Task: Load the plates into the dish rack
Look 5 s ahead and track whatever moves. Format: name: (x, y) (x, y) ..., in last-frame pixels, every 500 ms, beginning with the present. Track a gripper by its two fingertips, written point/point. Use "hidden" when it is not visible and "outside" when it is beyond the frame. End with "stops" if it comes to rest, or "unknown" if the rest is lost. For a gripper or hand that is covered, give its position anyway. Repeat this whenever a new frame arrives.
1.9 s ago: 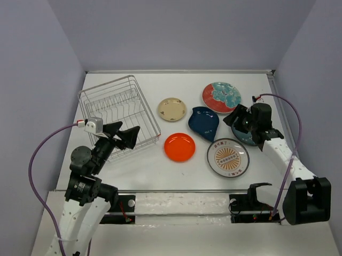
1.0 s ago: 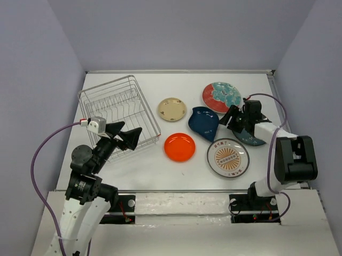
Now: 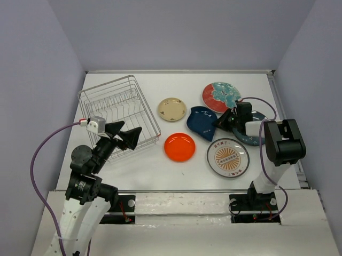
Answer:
dark blue leaf-shaped plate: (203, 123) (202, 105) (159, 77) (138, 82) (141, 86) (139, 85) (137, 87) (132, 97) stops
left gripper: (125, 122)/(142, 127) (117, 121)/(134, 123) (98, 120)/(114, 119) (94, 121)/(113, 117) (95, 121)/(114, 118) (95, 121)/(114, 118) (95, 121)/(114, 118) (95, 121)/(114, 118) (96, 121)/(115, 118) (101, 120)/(120, 118) (106, 118)/(125, 118)
right gripper: (212, 124)/(215, 126) (216, 104)/(218, 108) (171, 77)/(172, 81) (137, 84)/(140, 85) (140, 87)/(143, 86) (138, 87)/(141, 87) (136, 89)/(139, 89) (131, 100)/(134, 99) (144, 101)/(152, 100) (202, 94)/(203, 100) (244, 94)/(250, 100)

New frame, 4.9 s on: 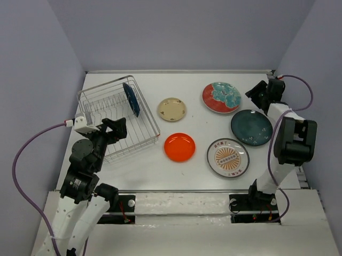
red and teal floral plate: (221, 98) (221, 98) (216, 98) (212, 90) (181, 64) (132, 80) (121, 85) (121, 83) (120, 86) (125, 90) (125, 95)
left gripper: (106, 118)/(125, 118) (107, 118)/(126, 118) (108, 118)/(126, 118) (106, 118)/(125, 117) (104, 117)/(122, 116) (99, 117)/(116, 116) (96, 118)/(113, 116) (95, 118)/(112, 116) (93, 118)/(109, 116) stops
right gripper: (245, 94)/(251, 100) (236, 95)/(243, 101) (229, 100)/(234, 103) (225, 93)/(228, 95) (196, 68)/(199, 72) (146, 79)/(147, 83) (126, 89)/(129, 89) (123, 89)/(126, 88) (121, 92)/(124, 91) (125, 96)/(128, 96) (125, 100)/(132, 99)

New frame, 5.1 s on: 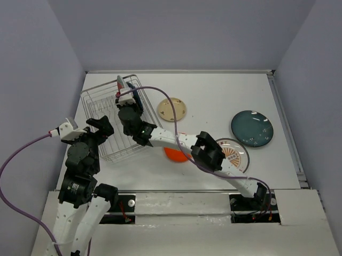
dark teal round plate: (252, 129) (252, 129) (252, 129) (252, 129) (250, 124) (257, 124) (197, 101) (137, 79) (121, 86) (116, 88) (119, 89)
left gripper: (90, 118)/(106, 116) (93, 119)/(110, 116) (97, 124)/(117, 119) (99, 126)/(119, 121) (99, 126)/(119, 121) (101, 125)/(120, 120) (94, 122)/(111, 118) (87, 118)/(101, 116) (84, 121)/(99, 117) stops
right gripper: (125, 101)/(132, 99) (152, 95)/(155, 107) (256, 128)/(260, 139) (261, 139)/(264, 147) (253, 138)/(255, 142) (261, 137)/(262, 141) (207, 108)/(209, 113) (153, 80)/(156, 86) (126, 90)/(129, 91) (117, 94)/(120, 93) (119, 96)/(122, 95)

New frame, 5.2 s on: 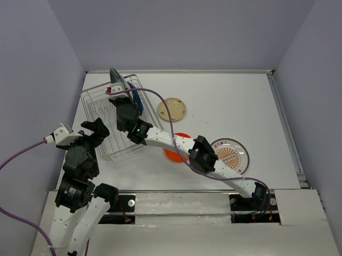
dark teal round plate: (119, 90) (120, 94) (121, 98) stops
white plate with orange sunburst: (228, 158) (228, 158) (228, 158) (228, 158) (228, 158) (227, 157) (221, 149) (212, 135) (212, 135) (213, 133) (207, 118)
left gripper: (85, 121)/(99, 118) (85, 121)/(100, 118) (86, 120)/(101, 117) (88, 120)/(104, 116) (96, 119)/(114, 116) (102, 120)/(120, 117) stops
right gripper: (120, 97)/(123, 96) (120, 101)/(123, 100) (124, 105)/(132, 105) (151, 106)/(155, 118) (201, 129)/(203, 136) (222, 138)/(226, 143) (211, 137)/(215, 140) (215, 122)/(218, 127) (224, 133)/(228, 139) (227, 138)/(231, 143) (222, 121)/(224, 126)

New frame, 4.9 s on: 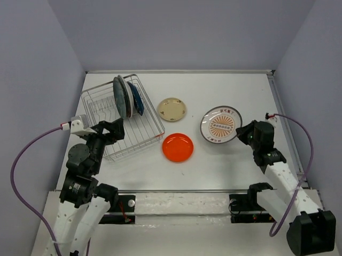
white plate with orange sunburst: (221, 125) (145, 88) (114, 87) (113, 92) (114, 96) (116, 100) (115, 101) stops
left gripper: (104, 121)/(122, 118) (95, 118)/(110, 116) (82, 121)/(97, 117) (83, 121)/(98, 117) (85, 119)/(99, 116) (85, 119)/(100, 116) (86, 119)/(102, 116) (88, 118)/(105, 115) stops
right gripper: (236, 130)/(238, 134) (163, 86)/(165, 91) (118, 90)/(121, 91) (115, 97)/(118, 97) (114, 101)/(119, 100) (124, 107)/(129, 112) (139, 111)/(142, 127) (154, 113)/(162, 132) (162, 107)/(167, 120) (156, 105)/(163, 124) (192, 99)/(197, 103)

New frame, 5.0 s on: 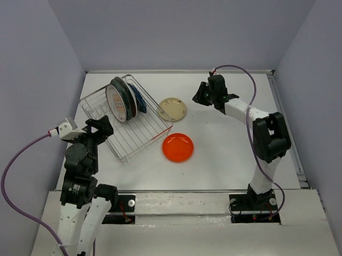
small cream plate: (172, 109) (172, 109) (172, 109) (167, 74) (118, 83) (110, 100) (112, 105) (116, 112) (114, 111) stops
left gripper: (90, 119)/(107, 115) (90, 119)/(108, 116) (90, 119)/(108, 116) (87, 121)/(104, 116) (70, 127)/(86, 119) (60, 133)/(78, 122) (60, 133)/(78, 122) (61, 132)/(79, 121) (68, 129)/(85, 120) (76, 128)/(93, 118) (78, 127)/(96, 118)
right gripper: (192, 99)/(197, 102) (181, 105)/(187, 109) (183, 108)/(185, 110) (180, 74)/(181, 80) (125, 81)/(128, 85) (111, 103)/(114, 102) (112, 109)/(116, 107) (115, 114)/(123, 114) (134, 116)/(141, 130) (194, 141)/(195, 160) (184, 152)/(192, 156)

